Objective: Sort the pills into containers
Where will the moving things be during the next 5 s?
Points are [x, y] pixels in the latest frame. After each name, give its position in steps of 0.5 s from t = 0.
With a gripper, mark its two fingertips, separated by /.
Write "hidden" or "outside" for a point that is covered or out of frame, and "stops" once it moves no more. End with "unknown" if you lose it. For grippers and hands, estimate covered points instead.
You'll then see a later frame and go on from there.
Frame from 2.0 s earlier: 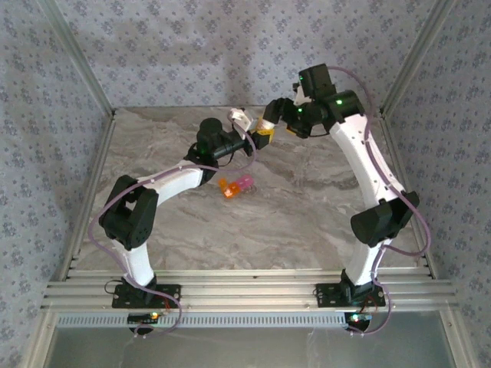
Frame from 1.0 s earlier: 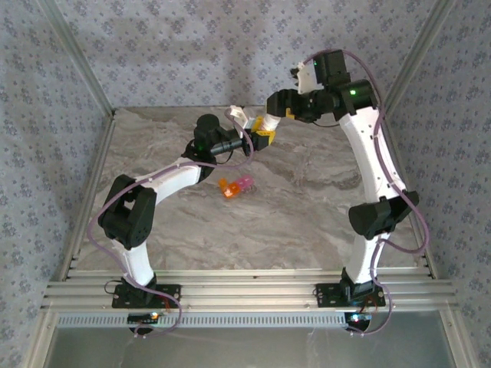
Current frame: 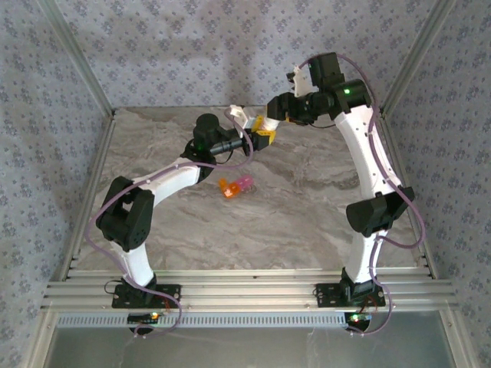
robot's right gripper: [268, 115]/[281, 118] [268, 119]/[277, 122] [266, 118]/[279, 124] [279, 105]/[296, 115] [272, 104]/[289, 108] [270, 113]/[280, 115] [268, 118]/[280, 123] [263, 118]/[281, 127] [287, 101]/[304, 108] [273, 109]/[289, 111] [273, 116]/[284, 117]

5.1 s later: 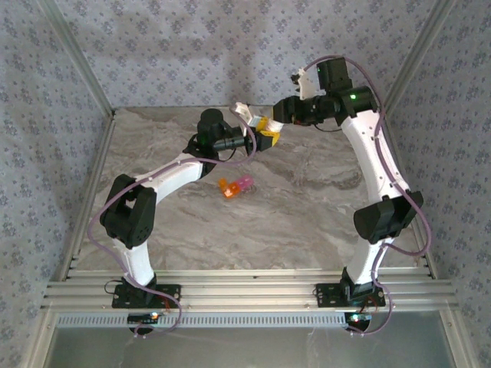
robot's right gripper: [273, 116]/[282, 118] [271, 121]/[280, 124] [272, 114]/[288, 125] [283, 104]/[298, 112] [272, 108]/[288, 112] [272, 115]/[280, 117] [272, 119]/[281, 124] [278, 108]/[294, 121] [292, 102]/[310, 108] [275, 117]/[294, 116] [273, 122]/[292, 121]

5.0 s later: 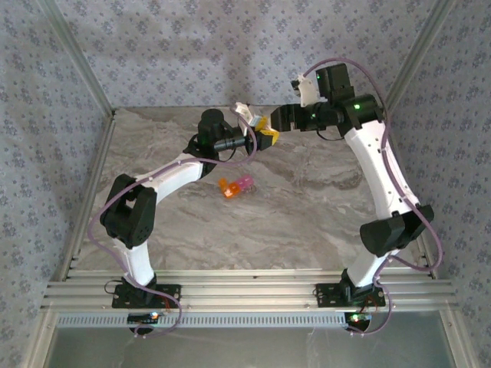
robot's right gripper: [273, 122]/[292, 121] [276, 115]/[294, 116] [273, 117]/[285, 118] [273, 121]/[283, 123] [273, 119]/[285, 123] [279, 100]/[295, 109] [283, 100]/[301, 103] [273, 112]/[291, 114] [274, 117]/[288, 118] [275, 121]/[283, 123] [274, 120]/[282, 124]

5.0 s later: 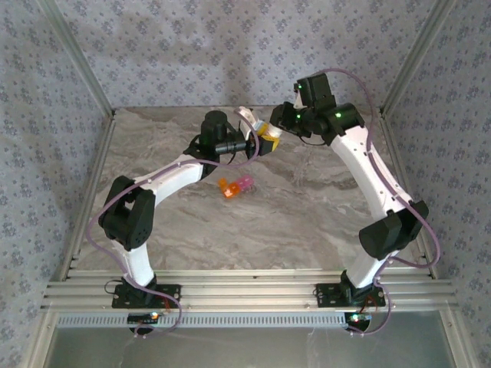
robot's left gripper: [273, 131]/[278, 139] [275, 125]/[280, 134] [276, 124]/[280, 133] [276, 123]/[280, 132] [274, 127]/[279, 135] [273, 126]/[278, 135] [274, 126]/[278, 134] [274, 124]/[279, 133] [275, 123]/[279, 132] [272, 127]/[277, 135] [272, 121]/[277, 130]
robot's right gripper: [274, 120]/[282, 124] [275, 112]/[293, 120] [276, 109]/[293, 112] [273, 114]/[287, 116] [272, 119]/[282, 122] [271, 119]/[287, 129] [288, 99]/[304, 108] [272, 108]/[288, 110] [274, 115]/[282, 116] [272, 117]/[282, 123] [286, 103]/[300, 116]

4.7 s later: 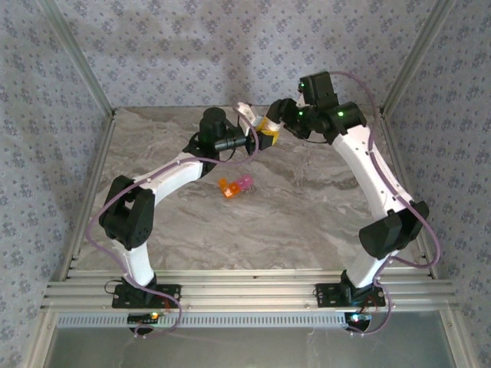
robot's right gripper: [271, 116]/[285, 125] [282, 100]/[297, 110] [274, 108]/[290, 111] [274, 116]/[283, 117] [274, 120]/[282, 124] [287, 109]/[300, 120] [279, 109]/[296, 113] [272, 116]/[285, 118] [273, 120]/[281, 123] [271, 121]/[287, 132] [284, 109]/[300, 118]

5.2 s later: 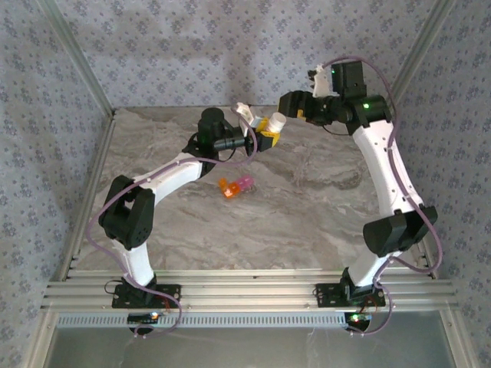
robot's right gripper: [279, 108]/[296, 113] [274, 117]/[286, 120] [275, 121]/[283, 125] [279, 114]/[293, 127] [290, 107]/[305, 115] [273, 109]/[290, 111] [270, 116]/[279, 117] [276, 122]/[285, 126] [281, 107]/[297, 120] [287, 103]/[303, 108] [271, 115]/[287, 116]

